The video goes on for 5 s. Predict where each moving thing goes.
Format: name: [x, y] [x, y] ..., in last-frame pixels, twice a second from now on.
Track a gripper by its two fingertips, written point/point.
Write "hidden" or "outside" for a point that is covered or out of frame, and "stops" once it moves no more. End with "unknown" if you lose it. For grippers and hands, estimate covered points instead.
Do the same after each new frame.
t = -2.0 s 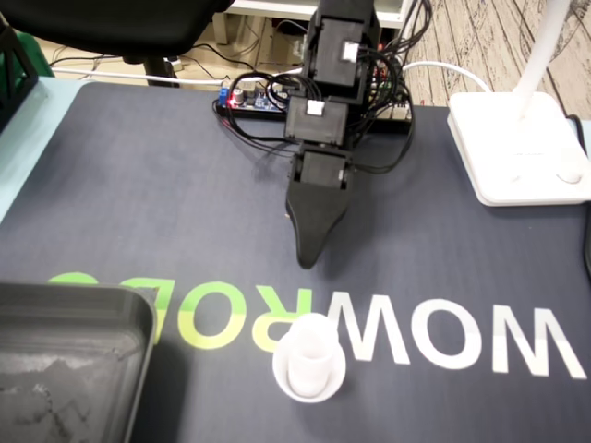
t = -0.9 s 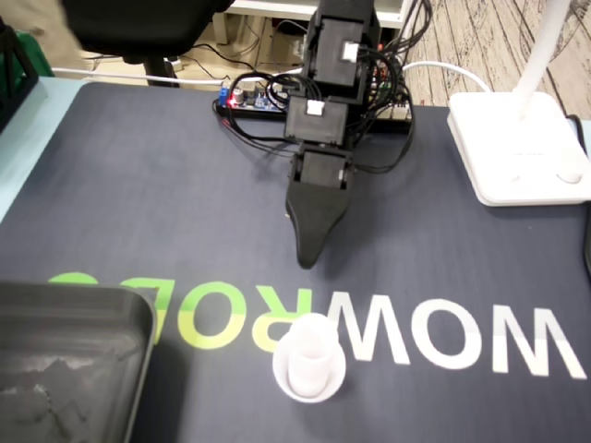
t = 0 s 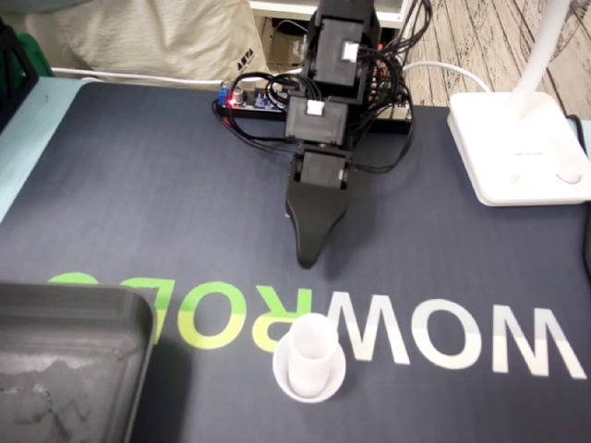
black robot gripper: [306, 265]/[307, 267] [306, 265]/[307, 267] [306, 265]/[307, 267] [308, 266]/[310, 268] [317, 273]/[336, 263] [291, 301]/[416, 281] [265, 355]/[380, 360] [267, 371]/[370, 376] [268, 386]/[360, 393] [273, 397]/[353, 404] [280, 406]/[332, 413]

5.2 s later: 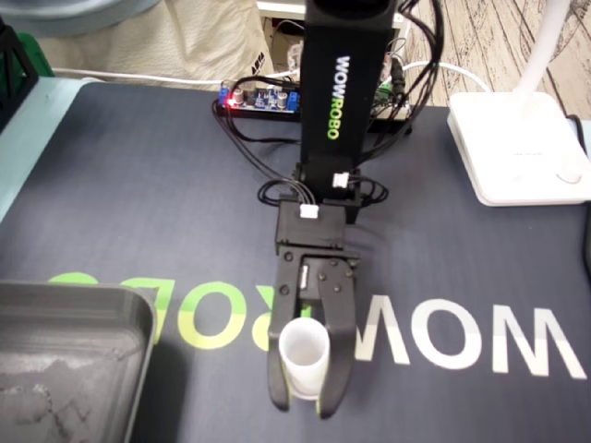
tall narrow white cup: [306, 356] [286, 342] [267, 329] [88, 352] hidden hidden hidden hidden [294, 327] [355, 328] [339, 355]
black robot gripper: [283, 410]/[323, 416] [255, 404]/[301, 412] [228, 398]/[278, 409] [90, 388]/[115, 406] outside outside outside outside [268, 403]/[317, 415] [327, 398]/[379, 403] [309, 420]/[357, 424]

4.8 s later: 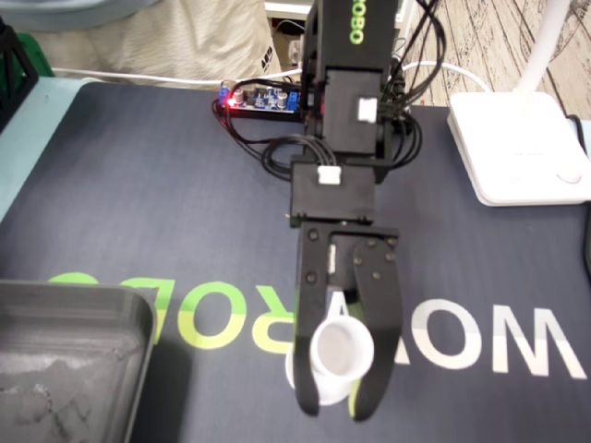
tall narrow white cup: [341, 350] [335, 364] [332, 366] [326, 362] [319, 357] stops
black robot gripper: [311, 414]/[359, 419] [307, 427]/[353, 432] [303, 430]/[350, 435] [306, 386]/[379, 395] [309, 342]/[408, 354] [311, 298]/[361, 295] [311, 269]/[330, 260] [312, 266]/[322, 264] [313, 267]/[317, 268] stops

